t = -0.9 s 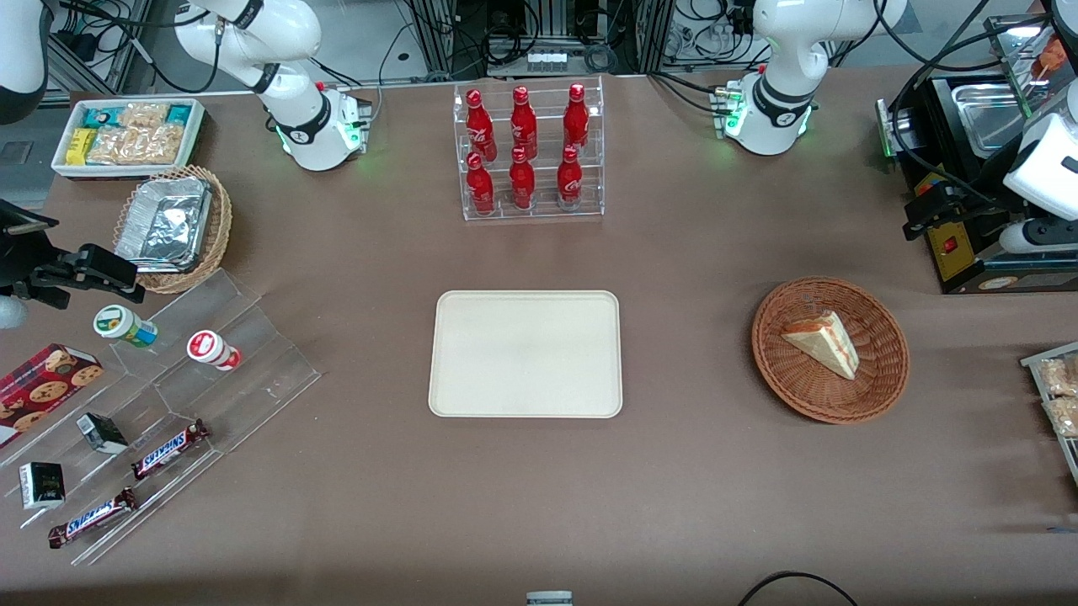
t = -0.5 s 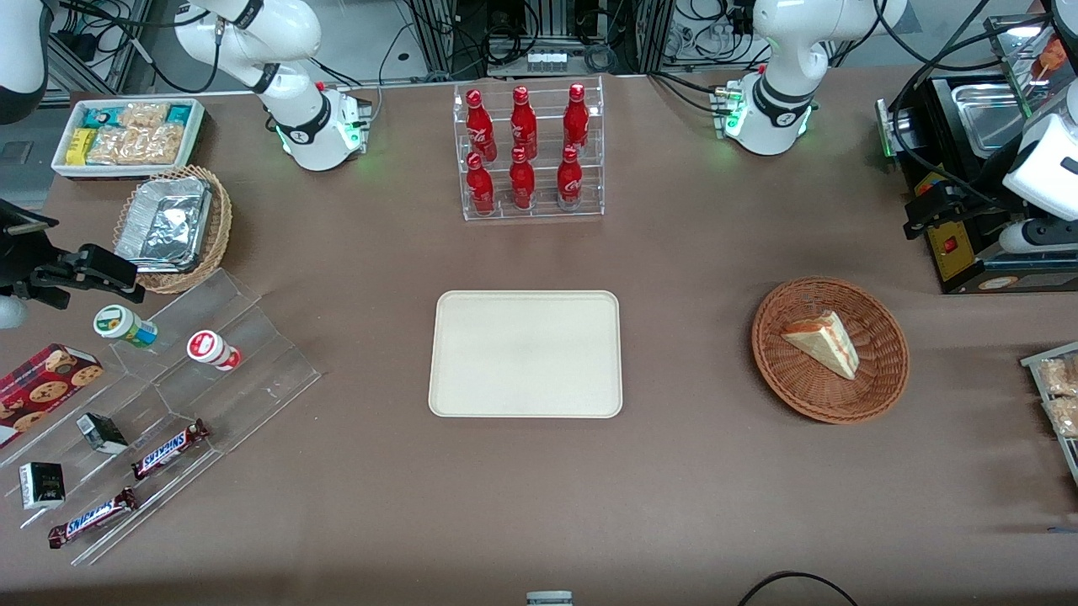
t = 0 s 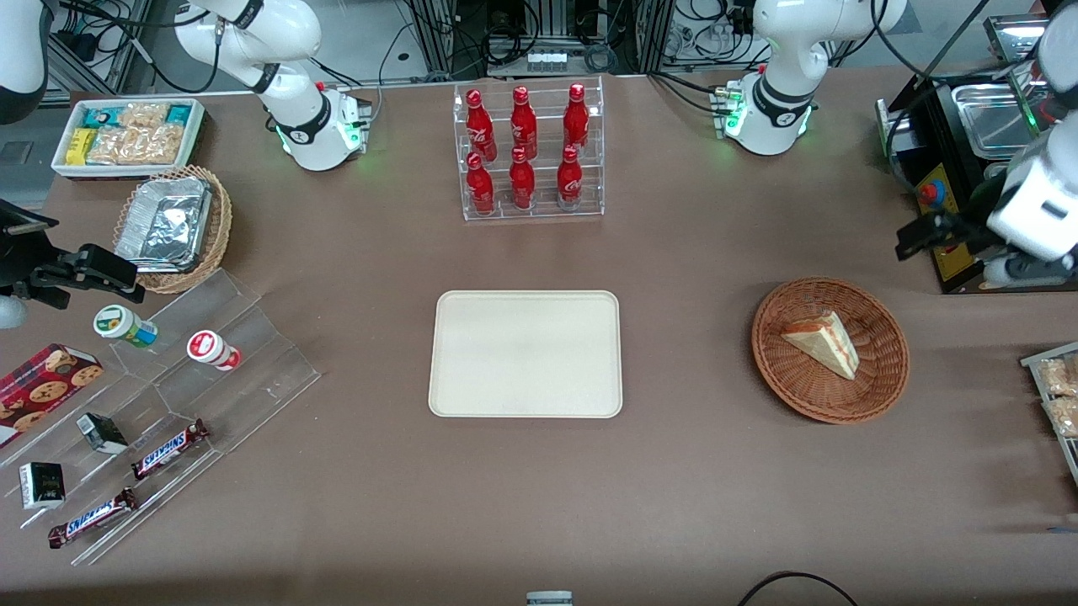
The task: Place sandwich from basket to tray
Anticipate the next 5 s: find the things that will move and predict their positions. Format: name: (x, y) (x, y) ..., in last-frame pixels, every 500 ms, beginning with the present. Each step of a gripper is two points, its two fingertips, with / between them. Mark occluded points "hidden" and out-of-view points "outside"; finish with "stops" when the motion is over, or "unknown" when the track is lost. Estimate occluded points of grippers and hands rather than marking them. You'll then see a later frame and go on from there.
triangular sandwich: (824, 343) (824, 343) (824, 343) (824, 343) (823, 346) (793, 345) (735, 345) (665, 347) (594, 350) (574, 348) (574, 348)
gripper: (901, 255)/(965, 248) (865, 320)/(916, 303) (833, 344)/(871, 317) (807, 347)/(839, 318) (811, 342)/(832, 323) (802, 332)/(815, 322) (717, 327)/(731, 321) (613, 323)/(627, 321) (575, 329)/(590, 329) (573, 328)/(587, 329) (564, 331)/(594, 333)

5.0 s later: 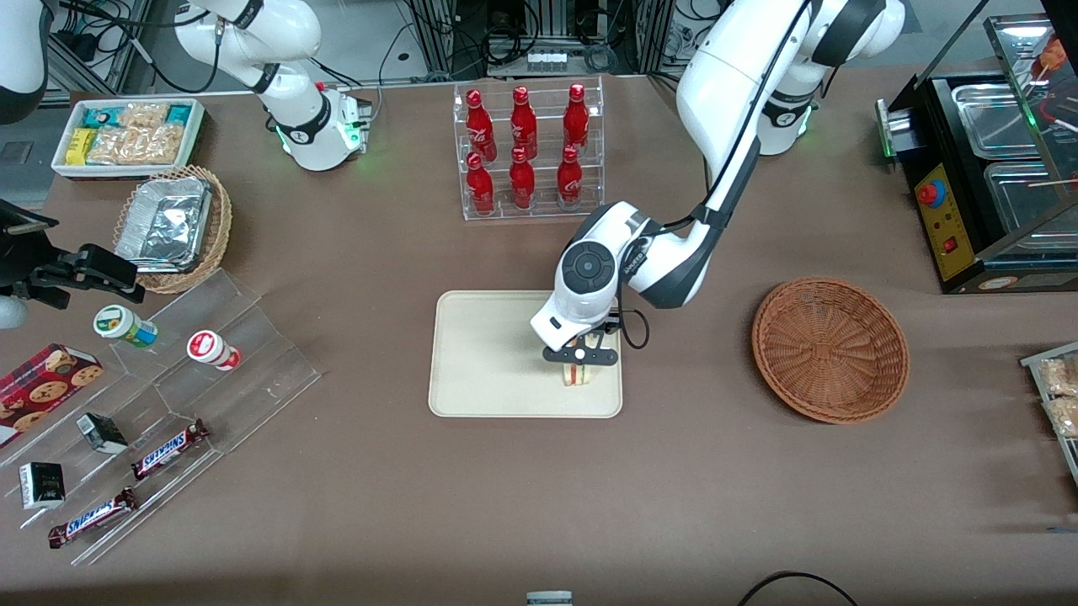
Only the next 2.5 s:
gripper: (565, 331)/(593, 333) (574, 323)/(622, 324) (674, 320)/(730, 312) (785, 311)/(844, 301) (904, 278)/(965, 266) (928, 251)/(995, 243)

